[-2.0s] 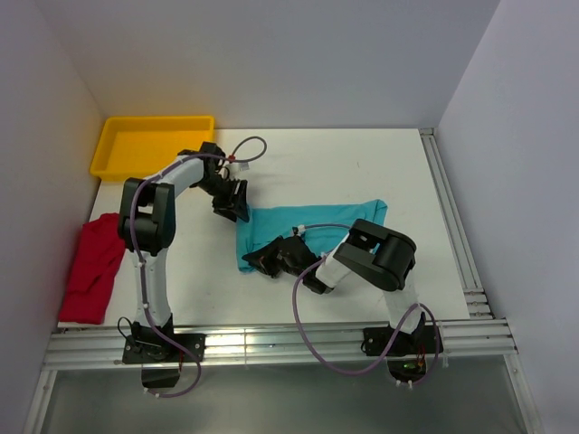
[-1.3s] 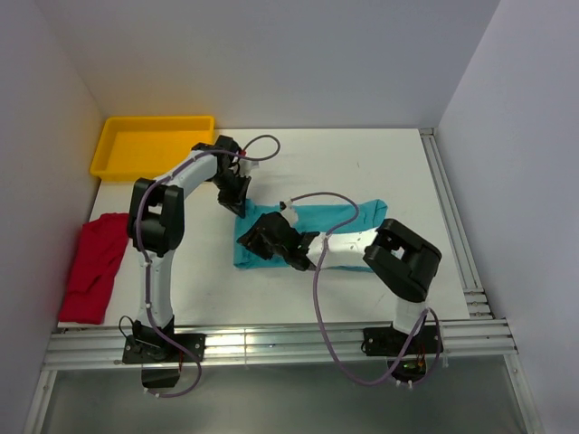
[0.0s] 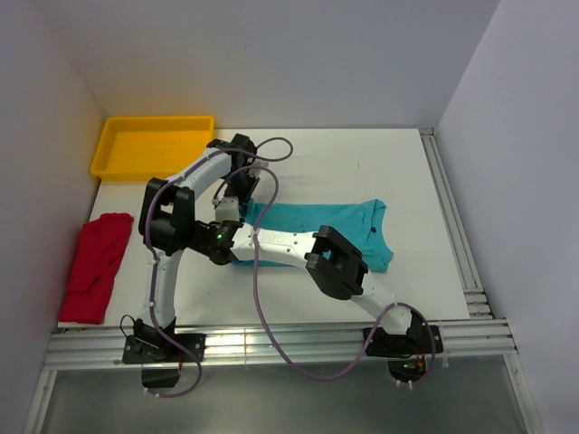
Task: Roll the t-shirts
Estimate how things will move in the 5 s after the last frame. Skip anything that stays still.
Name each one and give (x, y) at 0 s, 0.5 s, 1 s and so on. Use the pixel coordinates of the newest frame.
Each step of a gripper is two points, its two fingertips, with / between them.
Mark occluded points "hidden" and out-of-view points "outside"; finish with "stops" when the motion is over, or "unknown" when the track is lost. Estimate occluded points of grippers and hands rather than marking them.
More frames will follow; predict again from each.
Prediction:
robot's left gripper: (245, 215)/(245, 215) (245, 215)/(246, 216) (241, 208)/(255, 212) (236, 198)/(251, 200) (242, 214)/(255, 214) (251, 217)/(256, 217) (250, 215)/(250, 215) (239, 216)/(239, 216) stops
robot's right gripper: (229, 247)/(242, 245) (240, 250)/(240, 250) (256, 249)/(256, 249) (256, 251)/(256, 251) (257, 250)/(257, 250) (258, 251)/(258, 251) (251, 241)/(260, 246) (228, 233)/(241, 235) (228, 249)/(241, 247) (233, 250)/(242, 248) (244, 252)/(244, 252)

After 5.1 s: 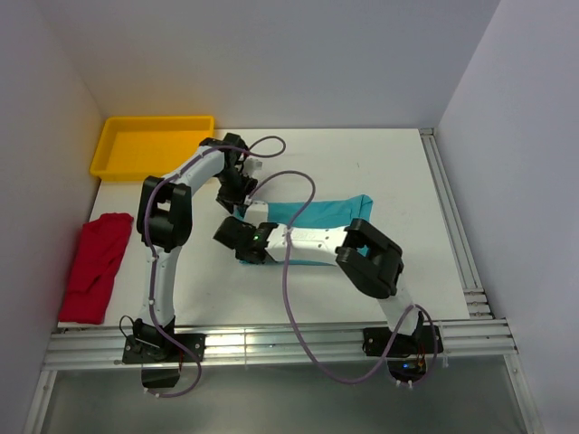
robot's left gripper: (234, 213)/(246, 217) (240, 203)/(254, 205) (239, 208)/(252, 207) (241, 209)/(254, 208) (245, 216)/(257, 214) (252, 215)/(252, 215) (244, 216)/(244, 216) (237, 216)/(237, 216) (236, 216)/(236, 216) (235, 215)/(238, 216) (234, 211)/(244, 215)
robot's right gripper: (249, 250)/(249, 250) (254, 250)/(254, 250) (256, 250)/(256, 250) (260, 250)/(260, 250) (261, 251)/(261, 251) (258, 247)/(261, 250) (261, 240)/(269, 244) (228, 237)/(242, 239) (231, 248)/(247, 246) (238, 251)/(243, 250) (248, 251)/(249, 251)

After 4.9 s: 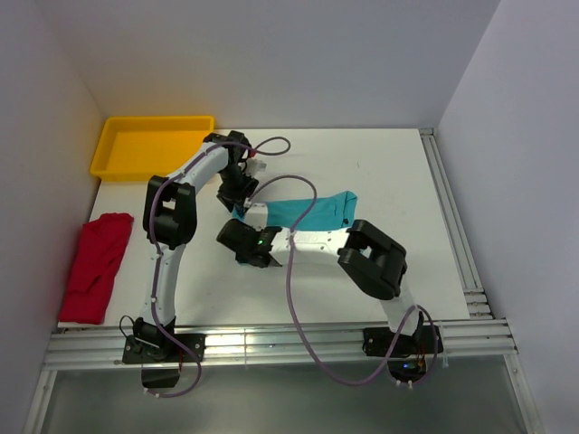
robot's left gripper: (233, 212)/(243, 216) (240, 199)/(256, 204) (236, 203)/(251, 203) (241, 213)/(254, 212) (250, 215)/(250, 215) (243, 211)/(243, 211) (234, 212)/(234, 212) (236, 212)/(236, 212) (237, 211)/(237, 211) (236, 210)/(241, 212) (242, 195)/(257, 198)
robot's right gripper: (245, 252)/(246, 252) (260, 251)/(261, 252) (258, 252)/(259, 252) (257, 252)/(258, 253) (257, 252)/(258, 253) (251, 234)/(262, 239) (235, 237)/(248, 238) (232, 241)/(248, 240) (229, 247)/(246, 244) (236, 249)/(242, 248) (249, 248)/(251, 249)

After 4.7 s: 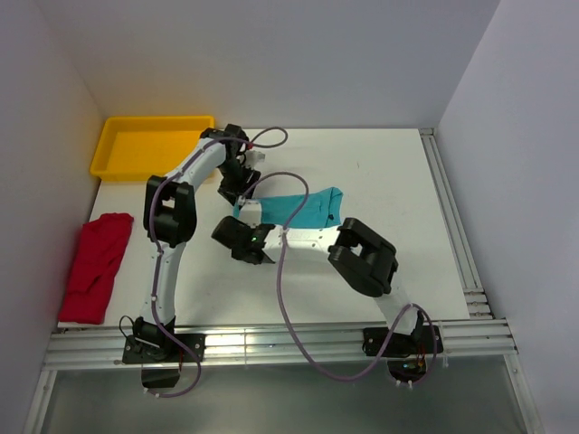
robot's left gripper: (237, 206)/(249, 209) (239, 180)/(254, 181) (236, 205)/(250, 203) (241, 210)/(250, 208) (248, 211)/(248, 211) (242, 211)/(242, 211) (245, 212)/(245, 212) (246, 213)/(246, 213) (246, 213)/(246, 213) (245, 211)/(250, 214) (245, 204)/(258, 209)
robot's right gripper: (241, 249)/(244, 249) (250, 248)/(251, 249) (248, 248)/(249, 249) (248, 248)/(248, 249) (246, 243)/(251, 249) (243, 234)/(256, 238) (245, 243)/(259, 244) (239, 242)/(254, 241) (236, 243)/(252, 242) (239, 246)/(252, 245) (250, 248)/(251, 248)

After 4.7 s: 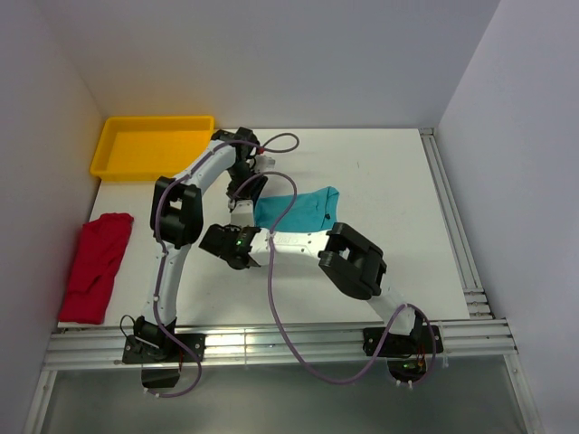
robot's left gripper: (244, 210)/(253, 213) (247, 198)/(260, 202) (241, 190)/(255, 189) (245, 209)/(259, 206) (253, 210)/(253, 210) (245, 208)/(246, 208) (239, 210)/(240, 211) (239, 211)/(240, 211) (240, 211)/(240, 212) (238, 210)/(244, 213) (241, 201)/(257, 205)
robot's right gripper: (245, 248)/(249, 247) (258, 247)/(259, 247) (260, 247)/(261, 247) (259, 247)/(259, 247) (257, 246)/(259, 247) (253, 243)/(265, 248) (239, 238)/(254, 240) (234, 239)/(250, 238) (231, 246)/(246, 243) (239, 247)/(246, 246) (250, 246)/(255, 246)

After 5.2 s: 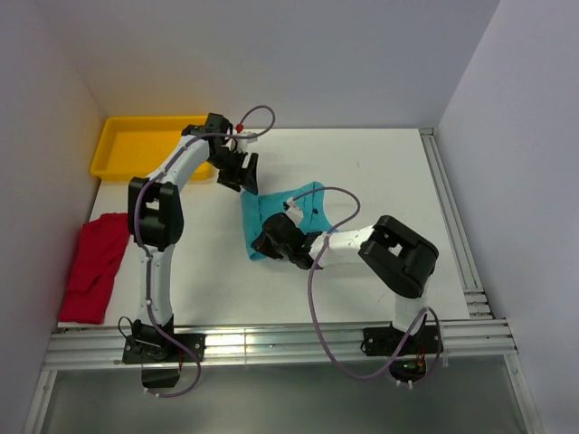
robot's left gripper: (241, 191)/(257, 193) (240, 206)/(255, 204) (245, 209)/(257, 206) (251, 209)/(251, 209) (242, 213)/(242, 213) (243, 213)/(243, 213) (241, 213)/(245, 214) (241, 204)/(261, 208) (239, 205)/(255, 203) (246, 212)/(259, 210) (252, 211)/(254, 211)
robot's right gripper: (254, 245)/(257, 246) (256, 243)/(258, 246) (256, 243)/(257, 245) (253, 233)/(260, 242) (242, 231)/(257, 234) (237, 239)/(253, 238) (242, 243)/(249, 242) (260, 243)/(263, 244) (261, 242)/(263, 243) (261, 241)/(263, 243) (260, 234)/(265, 240)

